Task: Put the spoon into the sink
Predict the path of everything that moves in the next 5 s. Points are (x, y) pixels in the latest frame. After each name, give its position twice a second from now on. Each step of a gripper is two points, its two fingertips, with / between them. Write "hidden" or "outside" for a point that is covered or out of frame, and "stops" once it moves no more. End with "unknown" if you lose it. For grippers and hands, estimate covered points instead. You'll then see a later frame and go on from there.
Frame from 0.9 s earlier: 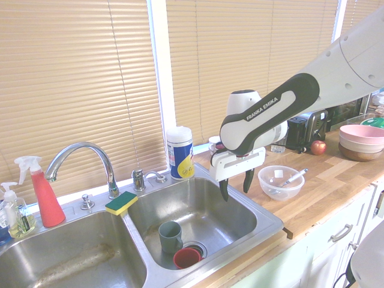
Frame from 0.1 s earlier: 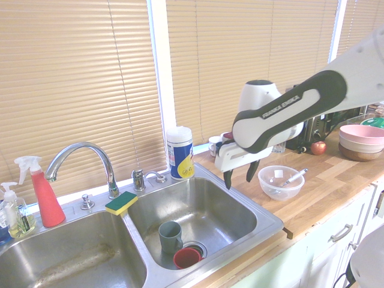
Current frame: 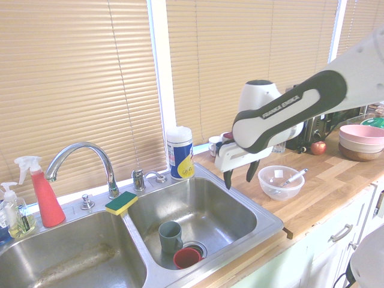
metal spoon: (290, 181) (290, 181) (290, 181) (290, 181) (290, 181) (290, 181) (289, 181) (289, 181) (290, 181) (294, 172) (299, 162)
robot gripper: (229, 188)/(248, 181) (251, 173)/(270, 169) (274, 168)/(291, 165) (276, 177)/(290, 169) (282, 183)/(294, 172) (284, 184)/(295, 174) (280, 186)/(290, 175) (282, 188)/(289, 180) (286, 186)/(290, 182) (291, 177)/(294, 174) (295, 169)/(298, 166)

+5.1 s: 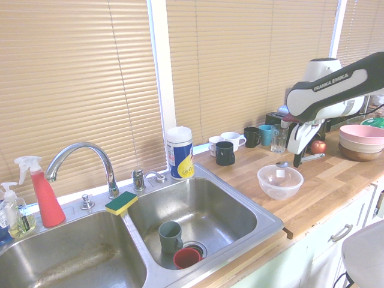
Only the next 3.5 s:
metal spoon: (300, 160) (251, 174) (221, 194) (214, 217) (210, 231) (210, 237) stops
robot gripper: (296, 167)/(299, 164) (248, 180)/(250, 177) (220, 201)/(222, 197) (213, 224)/(215, 220) (210, 237)/(213, 233) (211, 244)/(214, 239) (210, 246)/(214, 240) (208, 247)/(212, 239)

